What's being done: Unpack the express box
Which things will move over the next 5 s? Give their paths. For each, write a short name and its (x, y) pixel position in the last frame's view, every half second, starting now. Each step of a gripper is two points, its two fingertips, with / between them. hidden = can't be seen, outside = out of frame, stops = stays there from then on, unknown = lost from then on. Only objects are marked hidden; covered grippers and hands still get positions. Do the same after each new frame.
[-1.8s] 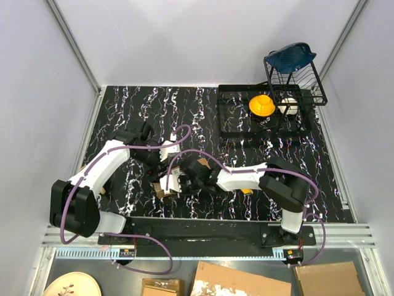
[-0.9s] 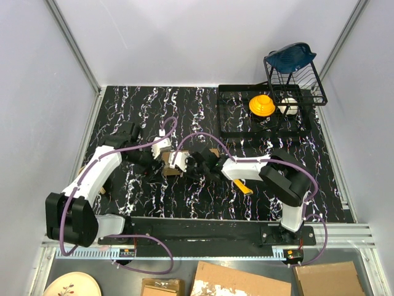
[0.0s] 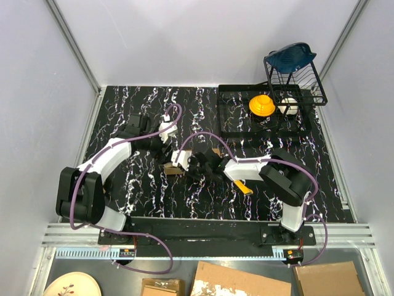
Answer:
brown cardboard express box: (191, 162) (191, 163) (189, 165) (189, 167) (189, 169) (190, 172) (189, 176) (186, 176) stops
left gripper: (160, 164)/(169, 162) (163, 166)/(172, 162) (169, 163)/(178, 160) (174, 162)/(182, 160) (177, 165)/(185, 164) (178, 166)/(186, 167) (177, 169)/(185, 170) (172, 170)/(180, 170) (168, 169)/(177, 167) (164, 165)/(175, 162) (160, 160)/(171, 157)
right gripper: (185, 176)/(186, 162) (185, 179)/(185, 165) (180, 180)/(182, 167) (176, 182)/(180, 170) (174, 185)/(179, 174) (173, 189)/(179, 178) (171, 193)/(177, 181) (174, 194)/(177, 181) (177, 192)/(179, 178) (180, 189)/(183, 175) (183, 187)/(189, 173)

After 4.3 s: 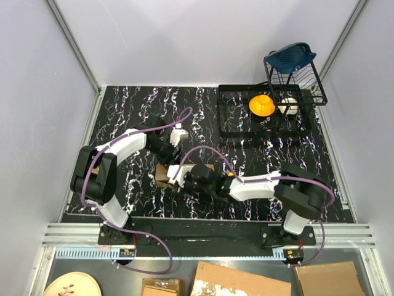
brown cardboard express box: (185, 176) (184, 176) (184, 176) (184, 176) (185, 175) (185, 178) (183, 159) (177, 129) (177, 122) stops
left gripper: (166, 167)/(176, 165) (162, 162)/(172, 159) (157, 158)/(168, 155) (150, 168)/(160, 166) (146, 167)/(158, 164) (144, 164)/(156, 161) (140, 146)/(152, 139) (139, 149)/(154, 136) (144, 134)/(157, 120) (150, 127)/(161, 113) (154, 127)/(165, 112)
right gripper: (179, 189)/(181, 176) (182, 188)/(187, 174) (185, 187)/(191, 173) (183, 187)/(191, 172) (185, 180)/(192, 168) (185, 178)/(191, 168) (181, 164)/(190, 154) (175, 143)/(189, 129) (177, 139)/(193, 127) stops

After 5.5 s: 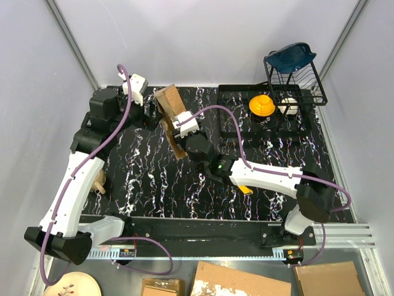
brown cardboard express box: (174, 121) (174, 120) (173, 122) (172, 125) (173, 127) (176, 129) (179, 129) (180, 133) (158, 157) (152, 168) (156, 168)
white patterned packet: hidden hidden hidden hidden hidden hidden hidden hidden (156, 158) (154, 177) (159, 182)
left gripper: (153, 131)/(163, 116) (155, 122)/(163, 109) (153, 120)/(162, 108) (152, 119)/(160, 108) (154, 116)/(160, 109) (155, 115)/(159, 111) (158, 116)/(159, 113) (159, 121)/(160, 118) (151, 138)/(154, 137) (157, 142)/(160, 141) (166, 140)/(168, 139)
right gripper: (175, 139)/(192, 128) (175, 138)/(192, 127) (175, 141)/(191, 130) (174, 143)/(190, 132) (176, 146)/(192, 135) (179, 142)/(193, 133) (180, 140)/(197, 131) (181, 140)/(200, 129) (184, 149)/(196, 137) (180, 161)/(190, 154) (170, 176)/(178, 167)

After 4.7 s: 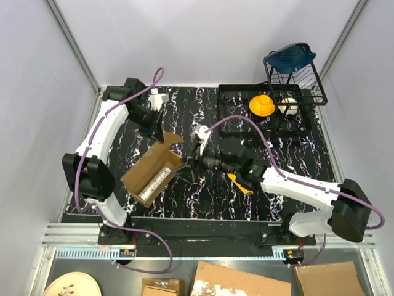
brown cardboard express box: (153, 170) (159, 166) (161, 164) (164, 165) (165, 166) (164, 165) (167, 160) (172, 151) (175, 150) (175, 152) (176, 157)
white patterned packet: (155, 183) (163, 181) (166, 179) (168, 180) (169, 181) (169, 181) (172, 174) (177, 162) (179, 157) (179, 157) (180, 160)
left gripper: (161, 142)/(164, 142) (170, 138)/(172, 136) (173, 136)/(175, 134) (174, 136)/(176, 134) (175, 136)/(177, 135) (176, 136)/(178, 135) (176, 137)/(179, 135) (177, 138)/(179, 136) (176, 143)/(177, 141) (174, 152)/(175, 150) (175, 153)/(175, 151)
right gripper: (174, 174)/(183, 165) (166, 179)/(174, 170) (163, 179)/(171, 170) (166, 183)/(174, 174) (169, 186)/(174, 174) (173, 183)/(174, 166) (174, 175)/(177, 158) (176, 165)/(177, 150) (177, 162)/(179, 148) (178, 164)/(182, 151) (181, 167)/(184, 155)

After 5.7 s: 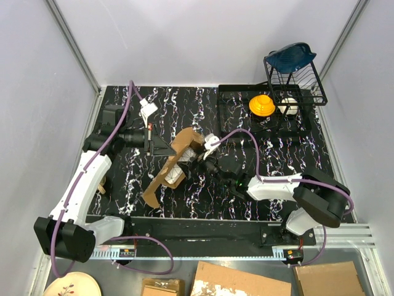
brown cardboard express box: (176, 164) (178, 166) (179, 167) (180, 170) (179, 172) (176, 178) (173, 185) (176, 187) (179, 188) (177, 186) (174, 184)
white patterned packet: (180, 166) (182, 168) (182, 169) (183, 173) (182, 174) (178, 183) (174, 193) stops
left gripper: (175, 154)/(176, 152) (178, 155)/(179, 154) (179, 158)/(180, 156) (182, 163)/(183, 161) (183, 165)/(184, 163) (184, 161)/(186, 159) (185, 156)/(188, 155) (183, 155)/(187, 154) (181, 154)/(185, 153) (167, 162)/(174, 160) (152, 171)/(162, 168)
right gripper: (185, 173)/(187, 160) (180, 177)/(188, 167) (184, 181)/(192, 170) (185, 180)/(193, 170) (183, 181)/(191, 171) (187, 192)/(194, 182) (192, 204)/(197, 194) (191, 195)/(196, 186) (189, 185)/(193, 176) (180, 183)/(185, 175) (170, 183)/(177, 175)

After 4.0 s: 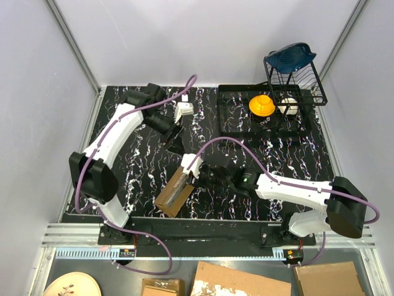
brown cardboard express box: (180, 188) (177, 186) (174, 183) (171, 182) (172, 184) (176, 178) (178, 167) (181, 166) (182, 168) (183, 171) (185, 174)
white patterned packet: (177, 189) (176, 190) (175, 190) (174, 192) (177, 196) (172, 187) (172, 176) (175, 177) (176, 178) (176, 179) (180, 184)
left gripper: (181, 154)/(185, 153) (166, 163)/(173, 161) (150, 171)/(161, 169) (138, 178)/(151, 176) (149, 174)/(155, 172) (155, 161)/(157, 160) (158, 157)/(160, 155) (163, 159)/(166, 158) (166, 162)/(168, 160) (168, 164)/(171, 163) (176, 175)/(179, 174)
right gripper: (189, 184)/(193, 176) (179, 183)/(185, 175) (169, 182)/(176, 175) (161, 182)/(169, 175) (166, 186)/(174, 179) (168, 187)/(177, 190) (168, 187)/(176, 181) (168, 186)/(177, 180) (175, 183)/(181, 172) (182, 180)/(184, 165) (187, 180)/(189, 166)

